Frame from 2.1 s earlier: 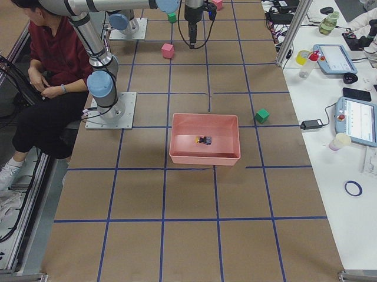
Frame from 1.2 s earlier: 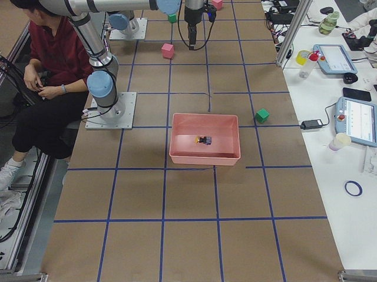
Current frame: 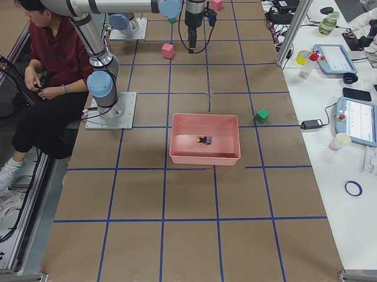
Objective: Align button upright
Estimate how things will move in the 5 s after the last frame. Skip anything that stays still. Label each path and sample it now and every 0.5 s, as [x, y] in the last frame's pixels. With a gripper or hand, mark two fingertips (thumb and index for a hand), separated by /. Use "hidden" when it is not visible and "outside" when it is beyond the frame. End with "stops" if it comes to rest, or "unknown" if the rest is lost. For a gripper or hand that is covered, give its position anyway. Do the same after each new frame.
yellow-capped push button: [204, 140] [204, 140] [204, 140] [204, 140] [204, 140] [204, 140] [204, 140] [204, 140] [204, 138] [205, 134] [211, 117]
human hand on the left: [40, 86]/[38, 90] [41, 88]/[39, 92] [42, 89]/[40, 93] [42, 94]/[39, 98] [37, 109]/[34, 113] [33, 124]/[29, 128] [32, 127]/[28, 131] stops
human hand on the right: [41, 90]/[38, 94] [42, 91]/[39, 95] [43, 91]/[39, 96] [42, 95]/[38, 101] [38, 110]/[35, 115] [34, 125]/[31, 129] [33, 128]/[30, 132] stops
robot's right gripper: [191, 44]/[191, 54] [200, 60]/[200, 70] [206, 88]/[206, 100] [206, 111]/[206, 125] [207, 120]/[207, 134] [206, 126]/[205, 140] [204, 130]/[203, 144] [203, 134]/[203, 148] [200, 140]/[200, 148] [200, 133]/[199, 138] [206, 122]/[206, 127]

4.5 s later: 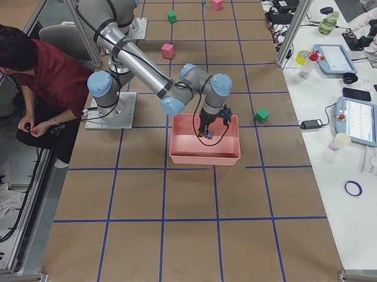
yellow-capped push button: [205, 134] [211, 116] [217, 98] [217, 80] [216, 64] [215, 60] stops
human hand on the left: [32, 128]/[28, 132] [32, 128]/[28, 131] [32, 128]/[28, 131] [32, 127]/[28, 131] [32, 127]/[28, 131] [29, 132]/[26, 135] [27, 138]/[24, 140] outside outside outside outside
human hand on the right: [33, 129]/[30, 132] [32, 128]/[30, 132] [32, 128]/[29, 131] [32, 127]/[29, 131] [32, 127]/[29, 131] [32, 133]/[29, 136] [32, 138]/[29, 142] outside outside outside outside
robot's right gripper: [200, 133]/[199, 138] [206, 121]/[206, 126] [212, 93]/[214, 98] [213, 71]/[214, 75] [212, 62]/[212, 66] [210, 59]/[210, 63] stops

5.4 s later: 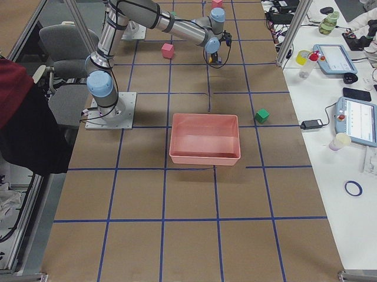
yellow-capped push button: [215, 61] [215, 61] [215, 61] [215, 61] [215, 61] [215, 61] [215, 61] [215, 61] [215, 61] [216, 59] [221, 53]
robot's left gripper: outside outside outside/[185, 5] [190, 16]/[190, 25] [199, 23]/[198, 31] [207, 30]/[206, 38] [214, 42]/[214, 50] [213, 52]/[213, 60] [211, 57]/[210, 65] [211, 61]/[211, 64] [217, 54]/[217, 58]
robot's right gripper: [213, 57]/[214, 62] [211, 46]/[213, 56] [210, 48]/[212, 59] [202, 40]/[204, 51] [202, 41]/[205, 51] [203, 43]/[205, 52] [203, 41]/[206, 51] stops

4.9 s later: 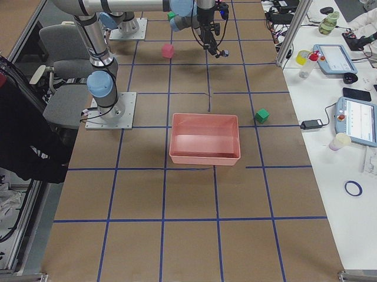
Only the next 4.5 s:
yellow-capped push button: [222, 53] [214, 53] [210, 56] [209, 59] stops
robot's left gripper: [217, 55]/[216, 59] [213, 49]/[214, 53] [204, 56]/[207, 58] [204, 59]/[208, 61] [206, 55]/[212, 59] [209, 34]/[217, 39] [199, 8]/[202, 14] outside outside outside

